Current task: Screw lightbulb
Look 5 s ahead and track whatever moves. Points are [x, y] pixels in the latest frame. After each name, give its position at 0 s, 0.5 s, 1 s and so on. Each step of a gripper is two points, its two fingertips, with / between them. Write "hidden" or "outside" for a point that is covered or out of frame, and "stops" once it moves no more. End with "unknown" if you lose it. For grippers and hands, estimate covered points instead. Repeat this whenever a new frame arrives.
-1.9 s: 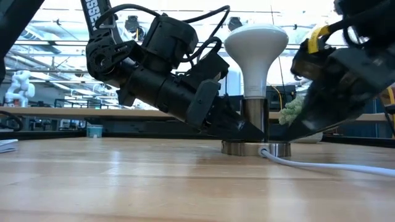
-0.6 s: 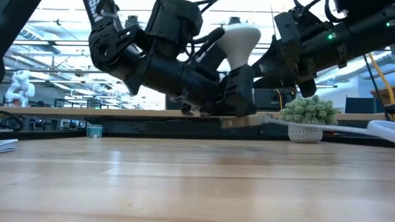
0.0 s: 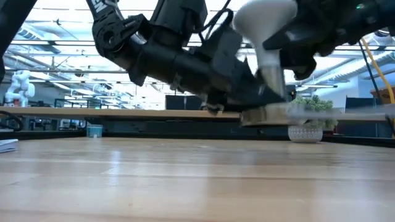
white light bulb: [266, 34] [258, 2] [259, 3] [260, 4] [259, 16] [257, 31] hidden hidden hidden hidden hidden
metal lamp base with white cord: [272, 101] [281, 33] [281, 34] [281, 36] [277, 59] [271, 87] [272, 71] [275, 43] [275, 19] [269, 9] [267, 34]
robot's left gripper: [273, 108]/[281, 102] [282, 36]/[274, 16] [283, 29]/[275, 8] [283, 40]/[277, 21] [283, 45]/[278, 26] [272, 91]/[277, 80] [250, 101]/[262, 95] [266, 102]/[274, 95] outside outside [276, 10]/outside
robot's right gripper: [264, 48]/[260, 64] outside/[263, 18] outside/[257, 13] outside/[252, 15] outside/[253, 14] [256, 42]/[255, 53] [253, 65]/[257, 71] [257, 60]/[258, 67] outside outside outside/[243, 8]

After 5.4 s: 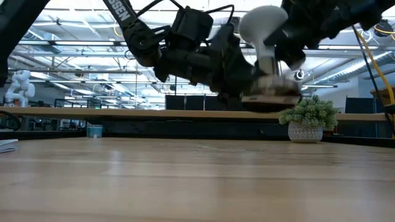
white light bulb: [264, 33] [250, 56] [238, 62] [234, 66] [232, 68] [230, 71] [231, 73] [233, 73] [241, 62] [263, 16] [284, 62]
metal lamp base with white cord: [270, 89] [248, 105] [228, 113] [223, 116] [224, 119] [224, 121] [226, 123] [229, 125] [240, 118] [269, 78] [253, 96]
robot's left gripper: [269, 91]/[272, 79] [247, 108]/[257, 105] [219, 114]/[231, 116] [216, 114]/[229, 116] [217, 116]/[230, 118] [221, 123]/[234, 122] [219, 125]/[232, 125] [224, 127]/[237, 126] [234, 128]/[245, 128] [271, 73]/[271, 60] [241, 112]/[248, 108]
robot's right gripper: [265, 40]/[261, 54] [278, 80]/[282, 88] [254, 120]/[264, 131] [238, 100]/[248, 116] [233, 89]/[246, 114] [220, 80]/[233, 95] [222, 88]/[235, 97] [223, 90]/[231, 96] [234, 89]/[238, 94] [262, 22]/[258, 36] [271, 61]/[274, 67]

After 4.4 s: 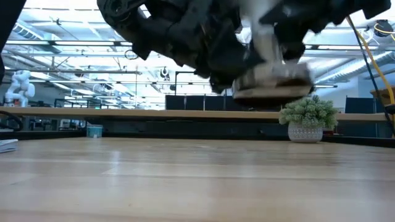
white light bulb: [260, 9] [282, 56] [303, 103] [308, 118] [310, 126] [310, 128] [310, 128] [311, 128] [313, 128] [320, 128] [328, 128]
metal lamp base with white cord: [272, 75] [255, 93] [239, 112] [232, 121] [228, 129] stops
robot's left gripper: [268, 82]/[269, 70] [252, 102]/[257, 96] [233, 117]/[241, 115] [226, 124]/[234, 124] [224, 124]/[231, 125] [194, 87]/[192, 82] [142, 76]/[135, 62] [118, 63]/[106, 48] [113, 56]/[101, 41] [113, 57]/[101, 42] [116, 63]/[111, 50]
robot's right gripper: [260, 32]/[256, 45] [266, 48]/[268, 55] [308, 119]/[314, 123] [320, 129]/[328, 133] [320, 122]/[328, 129] [321, 64]/[321, 77] [313, 59]/[314, 64] [316, 56]/[318, 64] [324, 72]/[324, 81] [316, 67]/[313, 73] [311, 50]/[304, 60]

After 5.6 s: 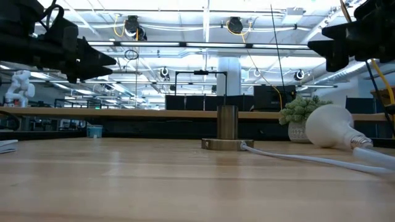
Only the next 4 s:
white light bulb: [336, 128] [337, 128] [334, 128] [328, 128] [321, 128] [314, 128] stops
robot's right gripper: [322, 33]/[309, 44] [317, 47]/[307, 57] [325, 43]/[311, 57] stops

